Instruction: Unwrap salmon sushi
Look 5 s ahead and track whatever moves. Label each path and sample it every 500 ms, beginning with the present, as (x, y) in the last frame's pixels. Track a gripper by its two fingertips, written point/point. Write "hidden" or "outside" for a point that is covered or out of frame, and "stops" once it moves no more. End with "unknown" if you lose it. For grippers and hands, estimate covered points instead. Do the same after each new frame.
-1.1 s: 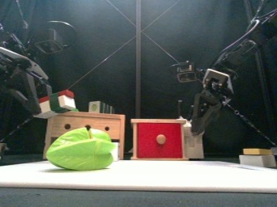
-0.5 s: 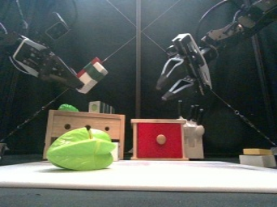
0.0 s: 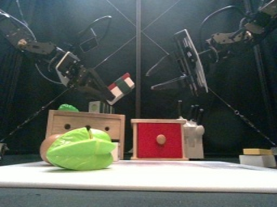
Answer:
red and white toy sushi: (120, 89) (130, 89) (140, 88) (143, 86) (143, 87) (144, 88) (144, 89) (144, 89) (143, 90) (140, 92) (141, 91)
dark green seaweed band: (123, 86) (132, 87) (140, 87) (142, 86) (142, 88) (143, 90) (143, 90) (143, 90) (146, 88) (149, 86) (156, 84)
left gripper: (112, 100)/(114, 97) (122, 100)/(123, 98) (133, 100)/(133, 97) (136, 98)/(136, 95) (136, 100)/(136, 97) (136, 100)/(137, 97) (136, 100)/(137, 97) (136, 100)/(136, 97) (135, 101)/(135, 98) (132, 103)/(133, 99) (132, 101)/(133, 98)
right gripper: (146, 75)/(151, 88) (139, 70)/(150, 99) (132, 68)/(144, 97) (130, 71)/(142, 99) (129, 75)/(141, 103) (131, 83)/(142, 101) (132, 84)/(143, 100) (132, 84)/(143, 100) (135, 83)/(145, 99) (139, 82)/(148, 97) (145, 80)/(153, 94)

